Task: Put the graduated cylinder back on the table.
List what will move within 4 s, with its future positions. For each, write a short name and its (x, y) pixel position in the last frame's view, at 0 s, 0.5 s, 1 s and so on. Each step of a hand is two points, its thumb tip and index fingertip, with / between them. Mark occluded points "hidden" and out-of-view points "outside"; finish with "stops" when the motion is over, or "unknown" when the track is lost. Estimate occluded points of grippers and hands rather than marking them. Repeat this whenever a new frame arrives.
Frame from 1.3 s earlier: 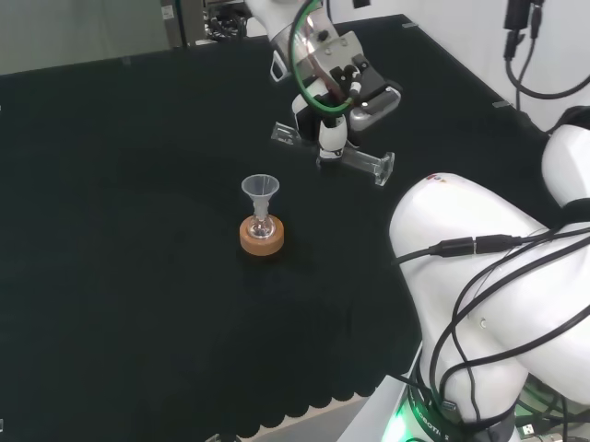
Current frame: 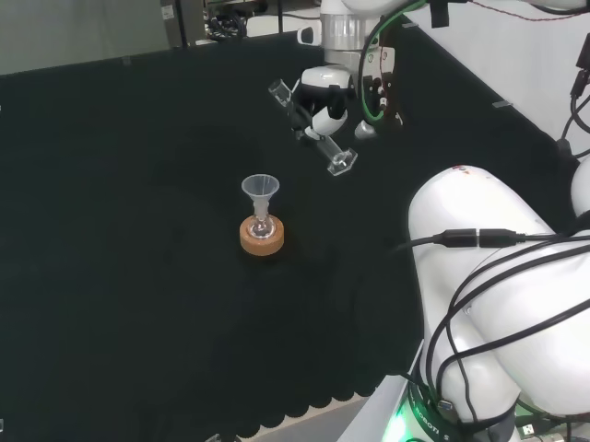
clear graduated cylinder: (312, 127) (304, 112) (293, 114) (292, 118) (292, 122) (292, 125) (295, 127) (297, 129) (299, 130)
robot hand: (302, 137)/(294, 116) (293, 118)/(290, 99) (284, 121)/(281, 101) (283, 125)/(281, 105) (283, 128)/(281, 109) (283, 131)/(282, 111) (284, 131)/(284, 110) stops

